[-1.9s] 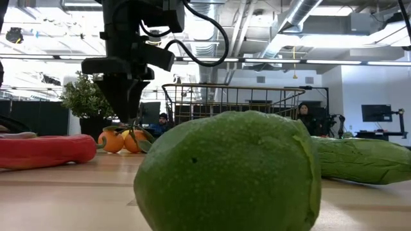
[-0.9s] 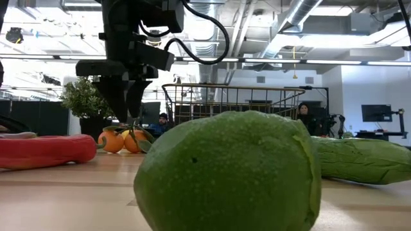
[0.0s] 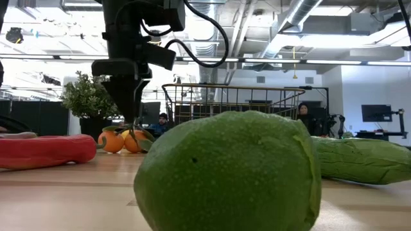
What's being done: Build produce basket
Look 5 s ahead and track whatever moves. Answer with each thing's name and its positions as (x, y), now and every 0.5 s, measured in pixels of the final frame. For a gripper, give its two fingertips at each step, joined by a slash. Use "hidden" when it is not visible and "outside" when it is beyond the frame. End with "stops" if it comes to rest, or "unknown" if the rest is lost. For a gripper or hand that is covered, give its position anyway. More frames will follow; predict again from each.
pair of oranges with leaves: (125, 140) (124, 141) (125, 141) (126, 85) (141, 42) (160, 54) (179, 78) (198, 102) (200, 113) (196, 117) (192, 119)
robot's left gripper: (136, 117)/(131, 122) (116, 135)/(109, 142) (127, 137)/(125, 140) (126, 87)/(126, 87) (143, 29)/(143, 29) (167, 39)/(167, 39) (214, 67)/(214, 67) (204, 102)/(204, 102) (205, 112)/(205, 112) (194, 114)/(194, 114) (201, 113)/(201, 113)

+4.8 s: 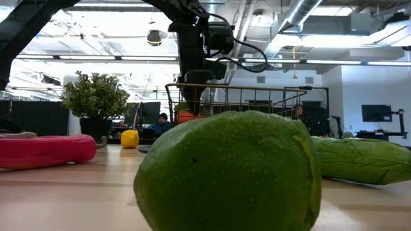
pair of oranges with leaves: (191, 117) (193, 121) (194, 125) (195, 128) hidden hidden hidden hidden hidden hidden hidden
robot's left gripper: (196, 114)/(196, 114) (208, 111)/(208, 111) (200, 128)/(200, 128) (200, 129)/(200, 129) (196, 125)/(198, 125) (187, 64)/(190, 61) (126, 17)/(128, 14) (74, 38)/(74, 34) (79, 34)/(80, 28) (84, 32)/(90, 26) (84, 32)/(90, 25)
robot's right gripper: outside outside outside outside outside outside outside outside (321, 41)/(321, 41) (337, 75)/(342, 75) (309, 99)/(320, 99)

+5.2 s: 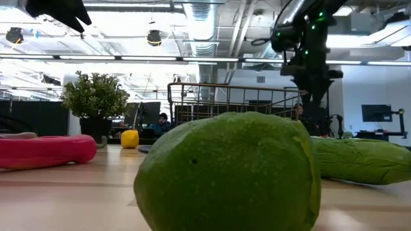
light green gourd: hidden hidden hidden hidden (317, 144) (321, 141) (319, 128) (281, 86) (247, 62) (236, 92) hidden
robot's right gripper: (305, 108)/(315, 108) (330, 125)/(339, 124) (328, 114)/(339, 118) (318, 123)/(332, 124) (307, 142)/(321, 142) (313, 156)/(324, 154) (330, 137)/(337, 137) (277, 43)/(282, 49) (240, 71)/(245, 76) (241, 113)/(246, 114) (251, 137)/(255, 136)

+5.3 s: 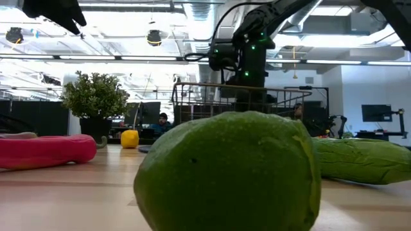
robot's left gripper: (79, 34)/(85, 27) (79, 34)/(85, 27) (80, 34)/(85, 27) (80, 34)/(85, 27) (79, 34)/(85, 27) (79, 34)/(85, 27) (84, 36)/(91, 30) (92, 60)/(94, 60) (112, 98)/(109, 98) (114, 107)/(105, 108) (127, 73)/(120, 69)
robot's right gripper: (246, 134)/(251, 133) (248, 133)/(253, 133) (249, 134)/(254, 133) (252, 138)/(256, 137) (255, 141)/(260, 140) (251, 142)/(262, 140) (223, 84)/(232, 88) (211, 1)/(219, 13) outside outside outside

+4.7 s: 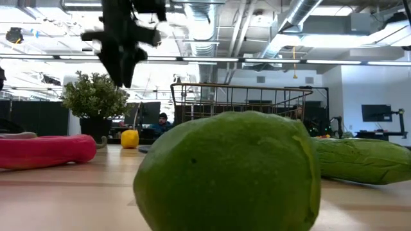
yellow lemon: (130, 139) (130, 139) (130, 139) (130, 139) (130, 139) (130, 140) (130, 140) (130, 134) (137, 93) (162, 42) (187, 54)
robot's left gripper: (127, 88)/(120, 87) (123, 80)/(115, 76) (135, 107)/(124, 105) (139, 114)/(123, 112) (137, 123)/(121, 122) (135, 134)/(118, 135) (135, 138)/(120, 140) (132, 137)/(128, 139) (143, 88)/(142, 88) (154, 39)/(153, 37) (199, 44)/(199, 41)

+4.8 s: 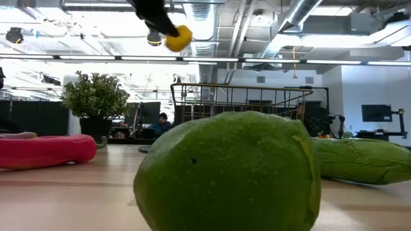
yellow lemon: (179, 39) (200, 77) (216, 108) hidden hidden hidden hidden hidden hidden hidden hidden
robot's left gripper: (179, 38)/(178, 36) (215, 67)/(216, 65) (215, 108)/(215, 108) (211, 119)/(211, 119) (211, 127)/(211, 127) (205, 125)/(206, 125) (207, 69)/(208, 64) outside outside (110, 6)/(114, 0) (112, 5)/outside

